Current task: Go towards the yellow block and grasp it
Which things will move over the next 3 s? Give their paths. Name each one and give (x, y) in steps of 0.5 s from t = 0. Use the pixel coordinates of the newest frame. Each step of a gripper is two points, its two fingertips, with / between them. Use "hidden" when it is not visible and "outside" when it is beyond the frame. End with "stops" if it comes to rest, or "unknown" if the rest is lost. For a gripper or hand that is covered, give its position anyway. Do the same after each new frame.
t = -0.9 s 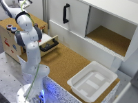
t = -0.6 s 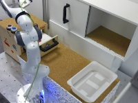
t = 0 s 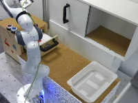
gripper: (21, 12)/(15, 16) (25, 16)/(19, 19) (28, 18)/(22, 22) (28, 21)/(23, 24) (30, 22)/(24, 25) (29, 24)/(25, 25) (28, 21)/(26, 22)

